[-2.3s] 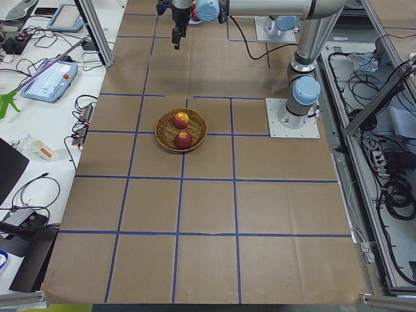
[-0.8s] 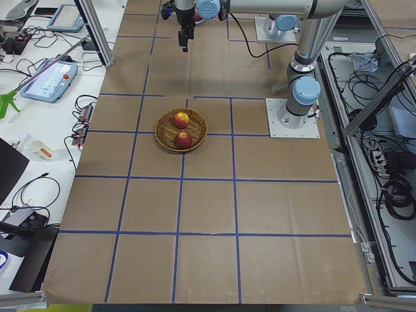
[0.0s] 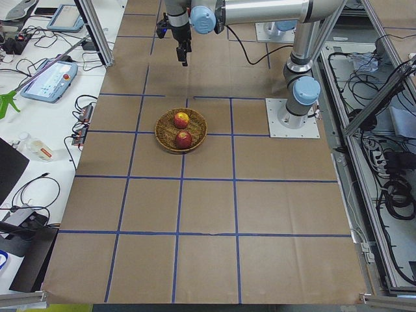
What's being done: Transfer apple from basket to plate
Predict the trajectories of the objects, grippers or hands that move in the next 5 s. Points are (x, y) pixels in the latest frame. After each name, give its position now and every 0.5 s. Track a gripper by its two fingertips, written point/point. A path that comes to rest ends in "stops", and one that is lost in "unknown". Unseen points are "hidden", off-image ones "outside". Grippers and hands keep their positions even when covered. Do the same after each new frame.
red-yellow apple: (181, 120) (181, 120) (181, 120) (181, 120) (181, 120) (181, 120) (181, 120) (182, 120) (181, 101) (180, 78) (180, 65)
robot's left gripper: (186, 65)/(190, 52) (172, 82)/(177, 69) (163, 102)/(172, 89) (165, 115)/(174, 102) (173, 121)/(181, 108) (175, 123)/(182, 109) (175, 125)/(182, 112) (176, 126)/(182, 115) (172, 120)/(176, 112) (171, 86)/(175, 79) (179, 62)/(182, 56)

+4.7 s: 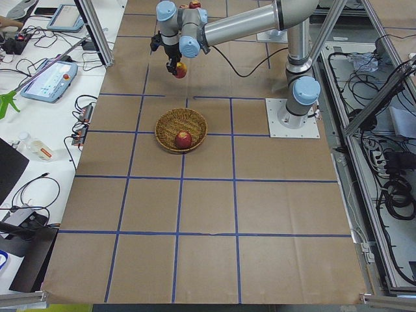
red-yellow apple: (179, 70) (181, 62) (182, 57) (183, 58) stops
robot's left gripper: (175, 76)/(178, 69) (179, 59)/(181, 53) (178, 60)/(181, 54) (180, 62)/(183, 55) (180, 63)/(183, 56) (179, 62)/(183, 52) (176, 56)/(181, 45) (173, 62)/(180, 50) (181, 66)/(187, 54) (184, 71)/(189, 58) (182, 61)/(190, 50)
robot's right gripper: outside outside outside outside outside outside outside outside (196, 6)/outside (186, 30)/(188, 20) (183, 40)/(185, 30)

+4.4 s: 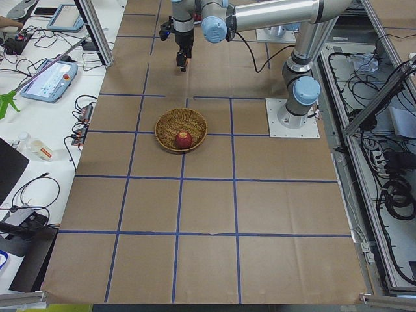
robot's left gripper: (184, 71)/(189, 59) (183, 62)/(190, 51) (181, 58)/(189, 48) (181, 55)/(188, 45) (175, 56)/(183, 47) (175, 56)/(183, 47) (177, 55)/(183, 44) (179, 54)/(184, 42) (178, 55)/(183, 44) (179, 57)/(184, 46) (181, 61)/(185, 48)
robot's right gripper: (188, 25)/(190, 15) (183, 39)/(185, 30) (183, 40)/(185, 30) (183, 40)/(185, 30) (183, 40)/(185, 30) (183, 40)/(185, 30) (179, 48)/(181, 38) (183, 36)/(184, 26) (187, 35)/(188, 26) (185, 50)/(186, 40) (182, 58)/(184, 48)

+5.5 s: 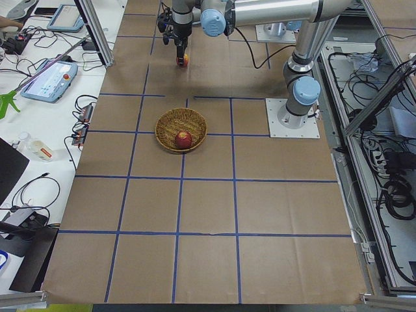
robot's right gripper: (182, 65)/(184, 55) (182, 63)/(183, 57) (180, 45)/(181, 39) (186, 20)/(186, 15) (193, 2)/outside outside (198, 3)/outside (194, 5)/(193, 0) (194, 3)/outside outside outside

